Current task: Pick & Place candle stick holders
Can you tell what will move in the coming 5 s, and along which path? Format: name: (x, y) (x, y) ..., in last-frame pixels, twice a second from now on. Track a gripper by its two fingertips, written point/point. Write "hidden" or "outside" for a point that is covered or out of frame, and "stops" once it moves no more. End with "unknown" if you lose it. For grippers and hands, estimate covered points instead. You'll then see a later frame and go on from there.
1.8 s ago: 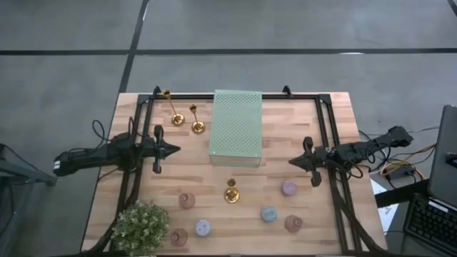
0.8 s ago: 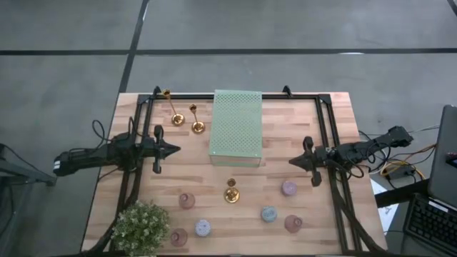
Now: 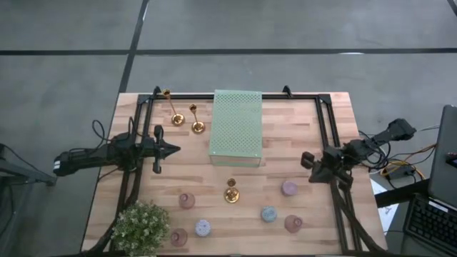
robot's right gripper: (308, 182)/(308, 182) (296, 211)/(295, 208) (307, 230)/(305, 222) (301, 230)/(300, 224) (299, 227)/(298, 222) (298, 227)/(297, 223) (299, 220)/(299, 219) (296, 203)/(296, 203) (282, 168)/(281, 167) (267, 120)/(267, 119) (260, 101)/(260, 100)

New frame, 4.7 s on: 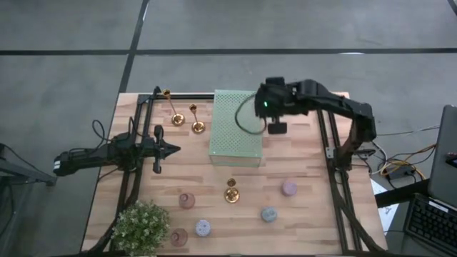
robot's right gripper: (266, 107)/(266, 106) (261, 98)/(261, 97) (255, 98)/(255, 97) (254, 97)/(254, 96) (254, 97)/(254, 93) (259, 94)/(259, 87) (263, 116)/(263, 108) (275, 158)/(274, 148) (289, 190)/(288, 175) (292, 196)/(292, 179) (290, 197)/(290, 181)

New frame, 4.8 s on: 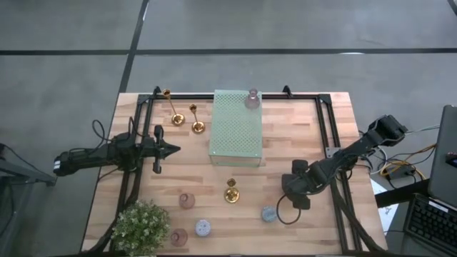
purple candle tin: hidden hidden hidden hidden hidden hidden hidden (258, 136) (241, 96) (235, 101) (233, 99)
robot's right gripper: (293, 195)/(293, 179) (290, 197)/(290, 181) (289, 196)/(290, 181) (288, 195)/(288, 180) (289, 194)/(289, 181) (289, 195)/(289, 181) (281, 188)/(280, 173) (259, 137)/(260, 122) (241, 104)/(243, 90) (236, 108)/(237, 95) (234, 106)/(235, 93)

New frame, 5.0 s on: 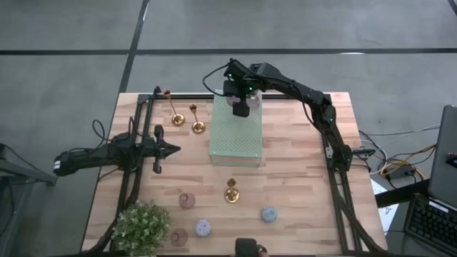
robot's left gripper: (181, 149)/(181, 149) (181, 149)/(181, 149) (181, 149)/(181, 149) (181, 149)/(181, 149) (181, 149)/(181, 149) (181, 149)/(181, 149) (181, 149)/(181, 149) (181, 149)/(181, 149) (180, 145)/(181, 146) (176, 136)/(176, 137) (186, 128)/(186, 129)
robot's right gripper: (234, 106)/(235, 93) (235, 108)/(236, 95) (235, 106)/(236, 91) (236, 103)/(238, 87) (245, 105)/(247, 87) (258, 122)/(260, 107) (272, 158)/(272, 151) (279, 181)/(279, 181) (277, 188)/(277, 188) (276, 184)/(276, 184) (274, 183)/(274, 183)

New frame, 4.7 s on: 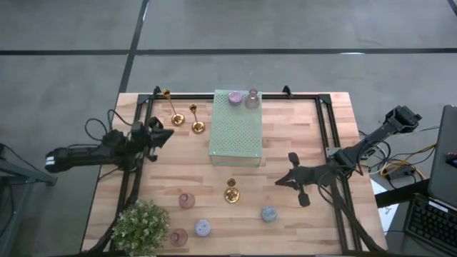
medium gold candlestick holder: (196, 120) (196, 120) (196, 120) (196, 120) (196, 118) (196, 115) (194, 103) (208, 94) (215, 90) (218, 90) (220, 90)
robot's left gripper: (178, 131)/(178, 131) (189, 124)/(191, 127) (188, 118)/(196, 123) (192, 112)/(201, 116) (194, 110)/(198, 113) (197, 110)/(197, 110) (193, 96)/(193, 96) (205, 85)/(206, 86) (214, 80)/(215, 81) (218, 81)/(219, 82) (219, 80)/(220, 81)

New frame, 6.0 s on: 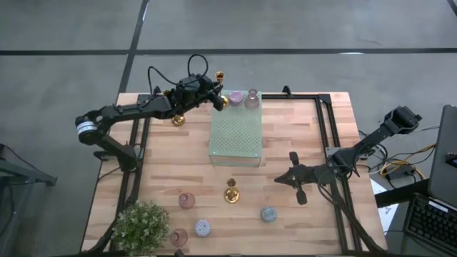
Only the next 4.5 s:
robot's left gripper: (219, 82)/(222, 84) (215, 84)/(221, 91) (195, 90)/(202, 98) (186, 102)/(192, 111) (160, 104)/(169, 109) (162, 102)/(171, 106) (163, 98)/(172, 102) (170, 96)/(177, 100) (173, 97)/(174, 98) (181, 101)/(182, 102)

